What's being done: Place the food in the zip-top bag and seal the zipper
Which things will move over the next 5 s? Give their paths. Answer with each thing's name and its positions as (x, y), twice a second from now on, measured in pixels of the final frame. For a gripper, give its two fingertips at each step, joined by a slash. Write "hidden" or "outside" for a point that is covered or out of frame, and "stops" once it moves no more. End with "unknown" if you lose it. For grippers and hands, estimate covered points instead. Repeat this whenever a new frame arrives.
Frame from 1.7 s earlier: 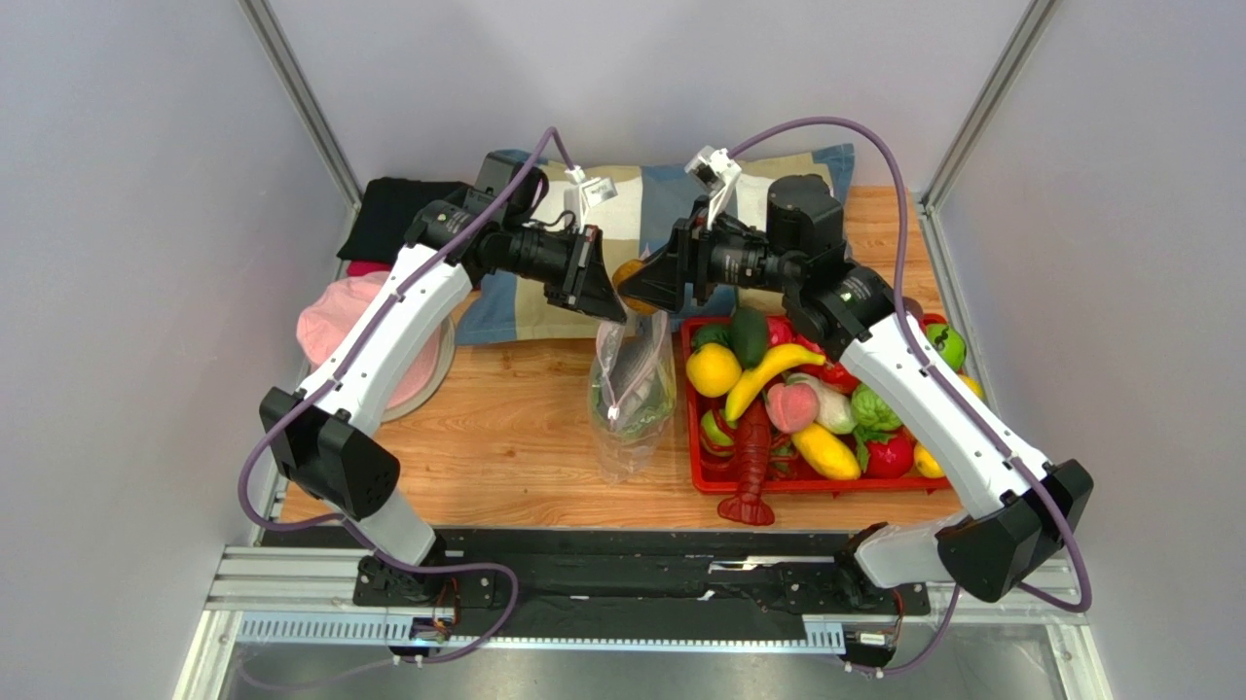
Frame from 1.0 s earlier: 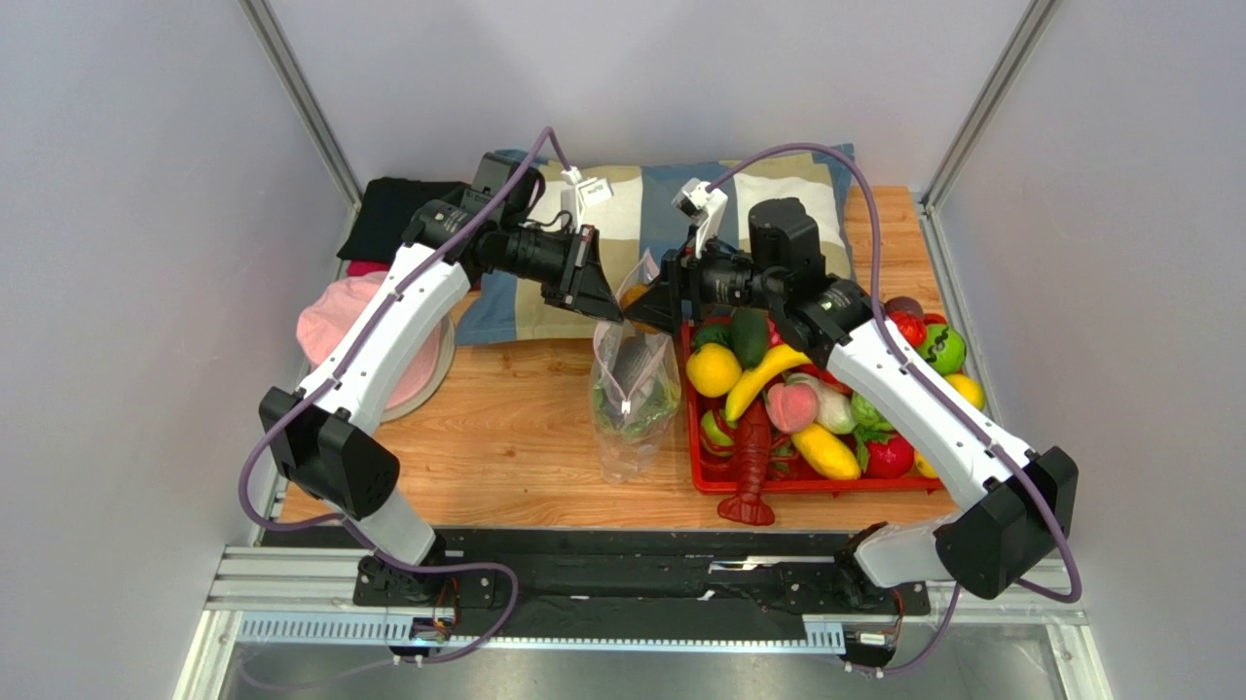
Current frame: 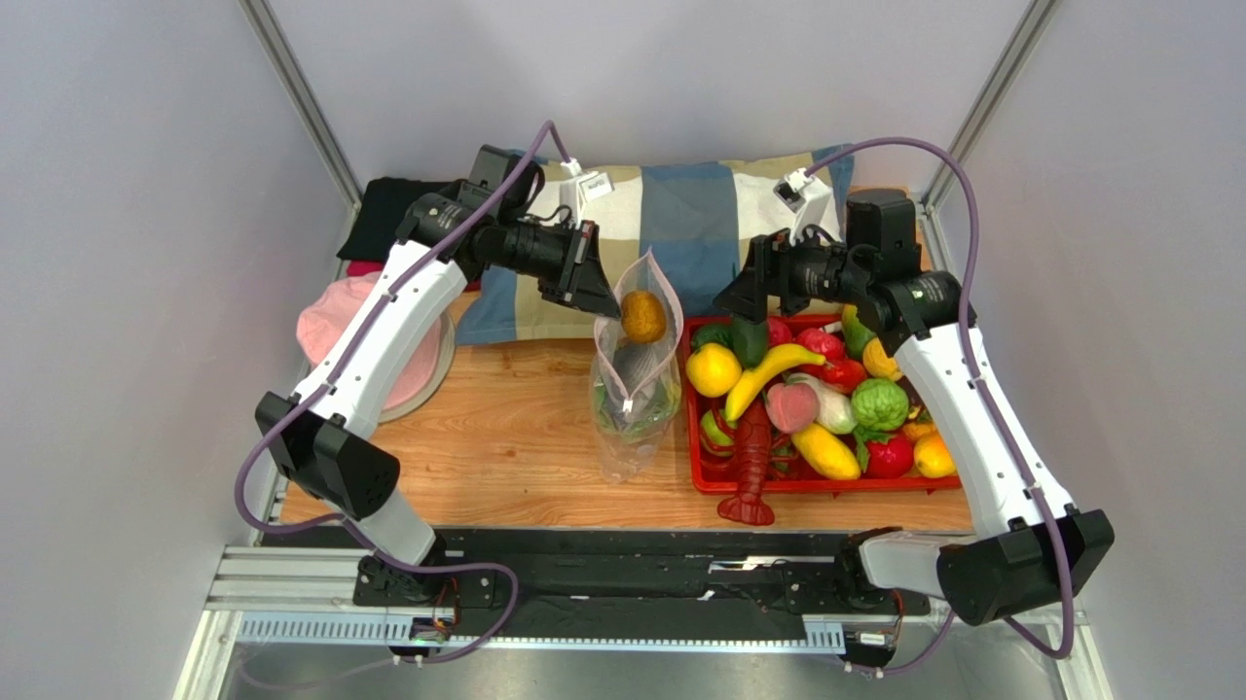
orange-brown toy potato: (642, 317) (624, 326) (621, 328) (623, 329) (644, 335) hidden hidden (657, 340) (650, 343) (636, 336) (631, 317)
dark green avocado: (750, 336) (750, 336) (750, 336) (750, 336) (709, 262) (662, 303) (635, 358) (640, 384) (640, 390) (631, 381) (627, 359)
robot's left gripper: (622, 315)/(622, 315) (611, 323)/(611, 323) (612, 323)/(612, 323) (613, 323)/(613, 323) (625, 318)/(625, 318) (632, 324)/(632, 324) (634, 319)/(634, 319) (629, 319)/(629, 319) (626, 326)/(626, 326) (572, 327)/(594, 331) (531, 380)/(552, 428)
robot's right gripper: (716, 300)/(746, 286) (718, 314)/(755, 301) (727, 326)/(767, 320) (735, 330)/(764, 326) (707, 241)/(733, 230) (632, 298)/(651, 275) (617, 374)/(632, 340) (640, 345)/(677, 301) (663, 354)/(669, 351) (642, 327)/(643, 327) (647, 301)/(647, 301)

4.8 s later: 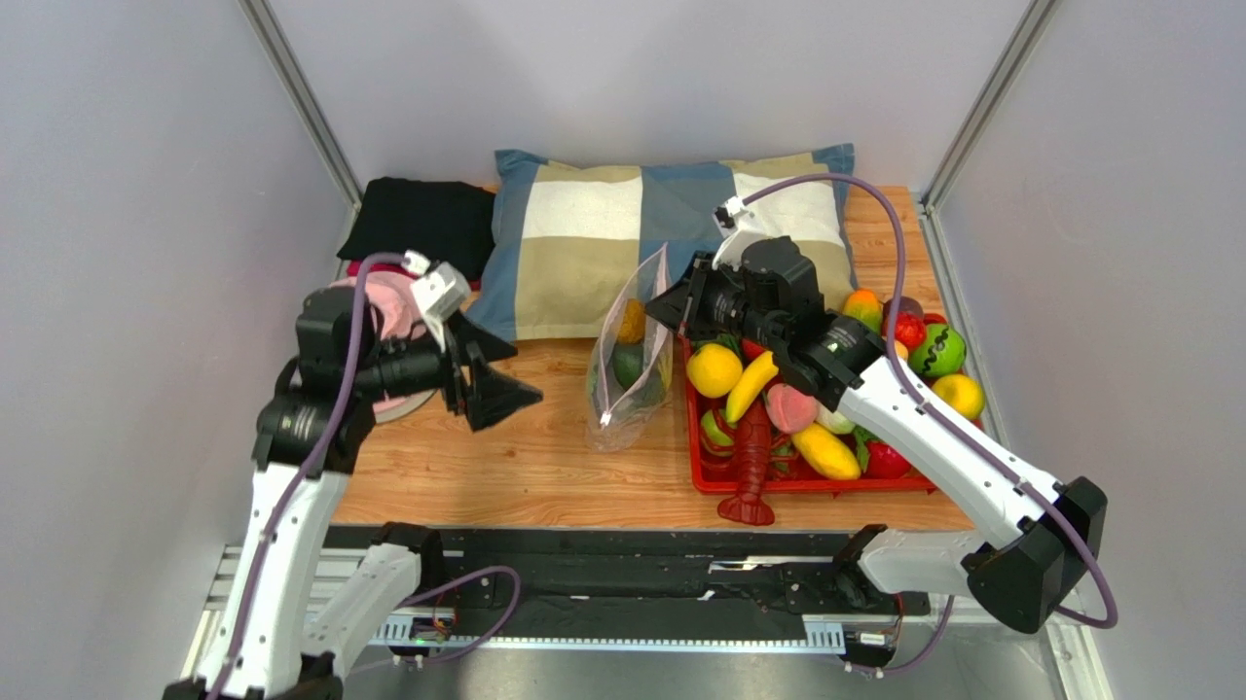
clear zip-top bag: (631, 356) (631, 346) (634, 351) (638, 357) (639, 362) (659, 373) (647, 371) (642, 367) stops
orange-brown toy potato: (631, 321) (633, 309) (641, 314) (646, 320) (650, 328) (674, 340) stops
dark green avocado: (627, 364) (627, 350) (632, 357) (638, 368) (640, 381) (676, 388) (669, 394) (665, 393) stops
robot's left gripper: (519, 350)/(543, 389) (571, 387)/(593, 434) (546, 358)/(576, 402) (609, 307)/(642, 336) (622, 336)/(622, 336) (624, 337)/(624, 337) (621, 328)/(621, 328) (615, 322)/(615, 322) stops
robot's right gripper: (647, 307)/(647, 307) (650, 295)/(650, 295) (658, 297)/(658, 297) (656, 312)/(656, 312) (674, 321)/(697, 313) (794, 367)/(852, 352) (834, 385)/(900, 383) (848, 393)/(914, 393) (848, 397)/(912, 397) (850, 400)/(907, 400) (855, 404)/(908, 401)

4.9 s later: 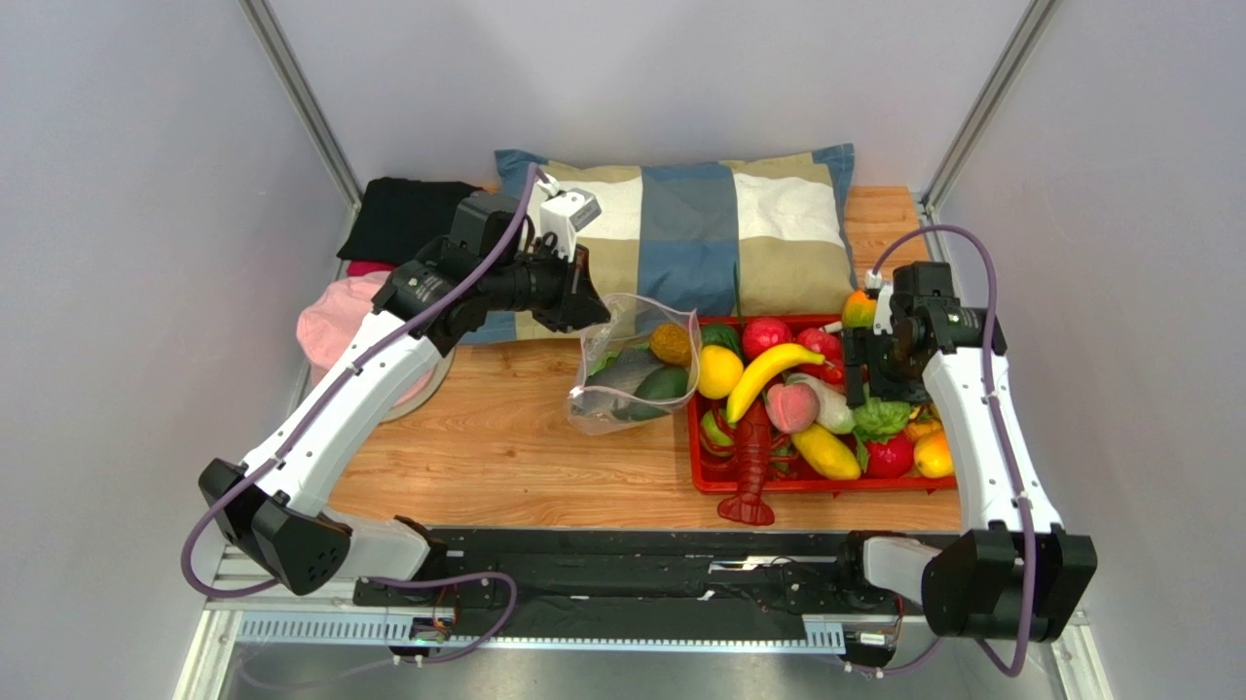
orange-brown toy potato: (670, 342) (676, 344) (677, 342) (673, 340) (672, 337) (674, 332) hidden hidden hidden (666, 364) (656, 383)
dark green avocado: (658, 389) (662, 391) (664, 387) (661, 383) (659, 383) (654, 383) (636, 389) (629, 387) (629, 385) (627, 385) (617, 389)
bumpy light green round fruit: (878, 406) (832, 310) (661, 286) (651, 329) (635, 350) hidden hidden hidden hidden hidden (627, 354)
green and white leafy cabbage: (619, 375) (621, 375) (621, 371) (618, 371) (615, 371) (611, 372) (602, 383) (602, 387) (603, 389) (598, 387) (590, 387)
robot's left gripper: (609, 314)/(609, 314) (617, 314)/(617, 314) (626, 311)/(626, 311) (625, 311)/(625, 311) (630, 310)/(630, 310) (629, 310)/(629, 310) (609, 306)/(627, 310) (506, 322)/(530, 364) (551, 333)/(563, 368) (565, 344)/(565, 344) (561, 343)/(561, 343)
robot's right gripper: (854, 404)/(906, 402) (805, 312)/(851, 301) (651, 305)/(670, 260) (650, 360)/(653, 305) (645, 390)/(641, 323) (630, 404)/(628, 389) (603, 362)/(603, 362) (596, 356)/(596, 355) (595, 354)/(595, 354) (593, 355)/(594, 332) (557, 346)/(557, 292)

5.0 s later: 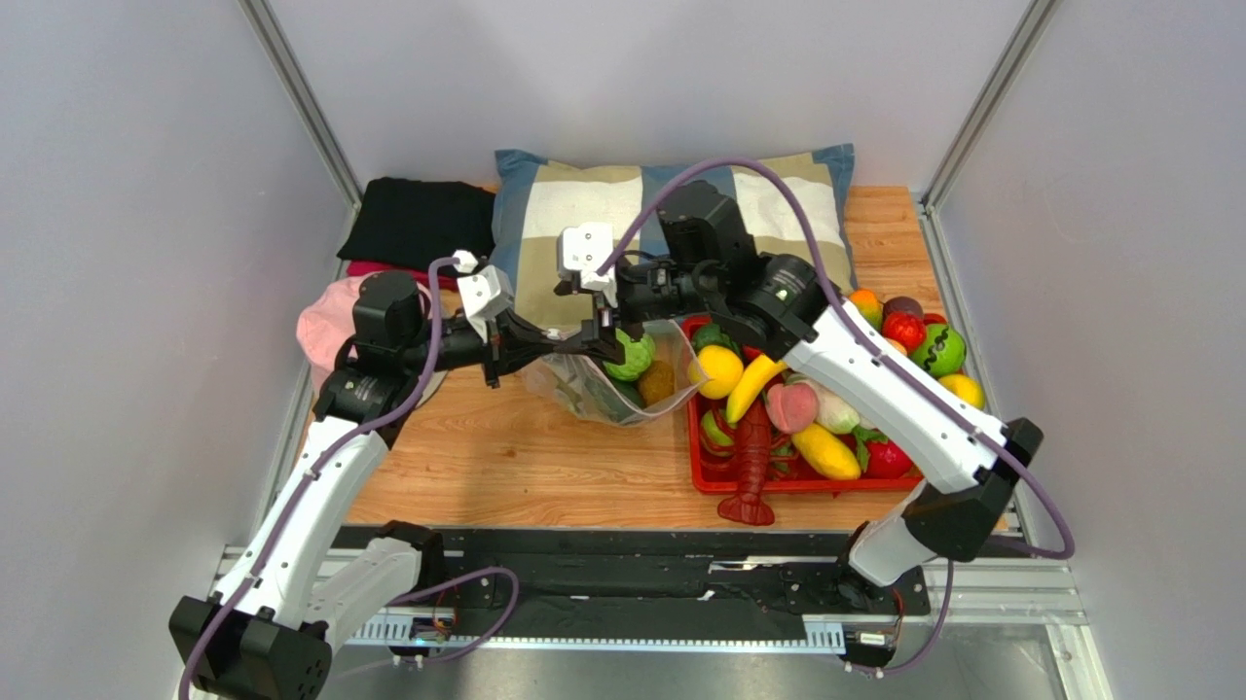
clear zip-top bag: (613, 371) (611, 379) (606, 377) (586, 374) (579, 369) (572, 361) (572, 376) (568, 392) (572, 397) stops
orange-brown toy potato: (656, 383) (647, 397) (641, 395) hidden hidden hidden hidden hidden (623, 369) stops
dark green avocado: (617, 389) (611, 397) (606, 393) (598, 387) (596, 380) (582, 371) (578, 393) (578, 388) (585, 363) stops
bumpy light green round fruit: (627, 354) (623, 362) (617, 358) (602, 349) (595, 335) (584, 328) (584, 348) (581, 353) (586, 351) (590, 364) (590, 364)
green and white leafy cabbage: (590, 387) (582, 391) (578, 389) (565, 393) (564, 392) (555, 386) (551, 400) (557, 434) (563, 435) stops
robot's left gripper: (561, 343)/(561, 343) (560, 343)/(560, 343) (552, 338)/(552, 338) (537, 330)/(537, 330) (517, 319)/(517, 319) (500, 306)/(500, 306) (498, 329)/(498, 329) (499, 321)/(499, 321) (499, 294)/(510, 296) (449, 240)/(495, 260) (441, 307)/(488, 319)
robot's right gripper: (557, 346)/(557, 292) (550, 349)/(550, 327) (555, 331)/(556, 330) (591, 329)/(592, 328) (649, 328)/(649, 327) (686, 331)/(686, 330) (687, 363)/(687, 361) (673, 353)/(673, 351) (666, 324)/(671, 310) (672, 288)/(709, 246) (773, 302)/(825, 288)

